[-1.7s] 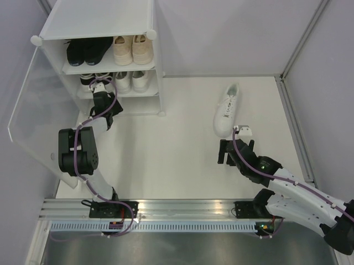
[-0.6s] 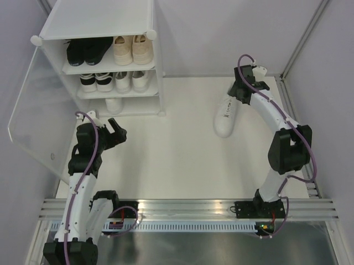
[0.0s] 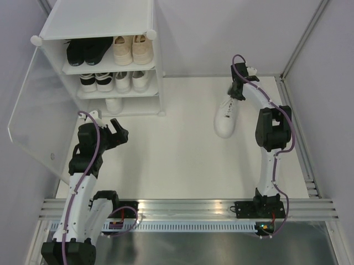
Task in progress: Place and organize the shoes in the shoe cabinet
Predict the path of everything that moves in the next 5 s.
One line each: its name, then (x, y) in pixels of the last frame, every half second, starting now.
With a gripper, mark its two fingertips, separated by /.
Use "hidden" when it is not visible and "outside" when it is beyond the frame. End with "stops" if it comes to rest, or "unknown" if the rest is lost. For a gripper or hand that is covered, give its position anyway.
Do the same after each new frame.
white lace-up sneaker: (227, 112) (207, 139) (195, 165) (195, 166) (195, 166) (195, 166) (192, 165) (180, 164) (167, 166) stops
robot's left gripper: (110, 137)/(127, 132) (109, 137)/(127, 132) (106, 137)/(124, 131) (106, 137)/(124, 131) (107, 137)/(124, 131) (107, 137)/(124, 131) (107, 137)/(124, 131) (105, 137)/(123, 130) (111, 139)/(128, 134) (141, 150)/(156, 150) (154, 160)/(163, 162)
robot's right gripper: (238, 98)/(239, 98) (208, 115)/(208, 115) (179, 157)/(179, 154) (180, 152)/(186, 141) (187, 154)/(202, 148) (189, 159)/(202, 155) (189, 155)/(196, 151) (169, 159)/(170, 154) (159, 163)/(161, 151) (181, 148)/(195, 134) (194, 146)/(211, 134)

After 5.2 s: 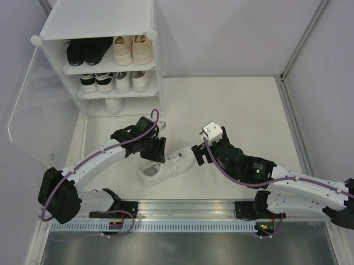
white lace-up sneaker: (167, 166) (167, 165) (170, 158) (179, 158) (182, 158) (177, 156) (164, 150) (150, 135) (134, 117) (135, 112) (136, 109)
robot's left gripper: (156, 159)/(164, 161) (158, 159)/(163, 161) (154, 148)/(158, 147) (175, 154)/(178, 154) (173, 154)/(185, 158) (174, 168)/(181, 172) (171, 168)/(171, 168) (141, 141)/(141, 141) (140, 122)/(140, 122) (134, 111)/(143, 111) (123, 111)/(139, 108)
robot's right gripper: (194, 147)/(211, 135) (193, 148)/(210, 136) (193, 147)/(210, 136) (194, 148)/(211, 137) (198, 148)/(216, 137) (201, 147)/(219, 138) (203, 146)/(222, 137) (207, 145)/(227, 136) stops

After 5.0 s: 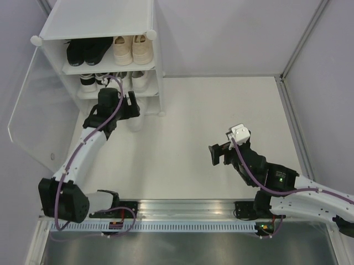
white lace-up sneaker: (136, 109) (136, 105) (135, 103) (134, 100) (133, 98) stops
robot's left gripper: (123, 111)/(139, 109) (124, 128)/(139, 125) (127, 122)/(138, 120) (125, 114)/(135, 111) (126, 111)/(135, 108) (125, 111)/(133, 107) (131, 119)/(134, 118) (132, 118)/(134, 116) (131, 118)/(134, 116) (129, 116)/(134, 113) (127, 117)/(134, 113)

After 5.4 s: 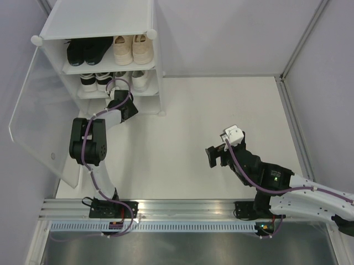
robot's left gripper: (126, 116)/(134, 111) (119, 120)/(133, 110) (111, 115)/(123, 108) (102, 124)/(109, 116) (98, 119)/(102, 110) (101, 116)/(105, 108) (101, 116)/(106, 107) (103, 117)/(107, 107) (101, 121)/(109, 108) (97, 129)/(108, 114) (73, 117)/(92, 104)

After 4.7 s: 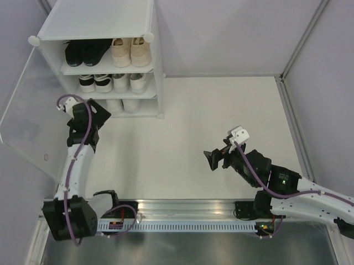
robot's left gripper: (91, 125)/(104, 111) (63, 113)/(85, 101) (19, 133)/(47, 114) outside/(10, 135) outside/(14, 116) (4, 129)/(35, 110) (1, 132)/(31, 112) (22, 86)/(57, 77) (50, 58)/(82, 55) (10, 81)/(44, 70) outside/(32, 84)
robot's right gripper: (204, 151)/(222, 140) (203, 152)/(221, 140) (200, 154)/(218, 142) (197, 156)/(214, 144) (196, 157)/(213, 145) (195, 159)/(211, 147) (194, 160)/(211, 147) (194, 160)/(210, 147) (195, 160)/(211, 147) (194, 161)/(210, 148) (193, 162)/(208, 149)

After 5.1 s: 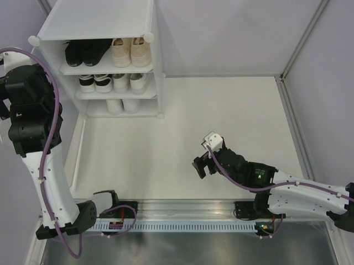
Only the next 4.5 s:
translucent cabinet door: (43, 120) (44, 120) (52, 119) (70, 116) (87, 106) (102, 93) (105, 82) (105, 76) stops
robot's left gripper: outside/(31, 88) outside/(29, 95) (10, 111)/(40, 97) (48, 102)/(75, 91) (83, 93)/(104, 87) (101, 71)/(115, 68) (117, 55)/(130, 54) (126, 54)/(141, 53) (99, 87)/(120, 85) (61, 157)/(84, 150)
robot's right gripper: (193, 163)/(208, 150) (191, 165)/(206, 151) (191, 165)/(206, 151) (191, 164)/(206, 150) (194, 161)/(209, 148) (196, 159)/(212, 147) (197, 158)/(214, 146) (200, 157)/(217, 146) (215, 141)/(236, 134) (246, 133)/(268, 133)

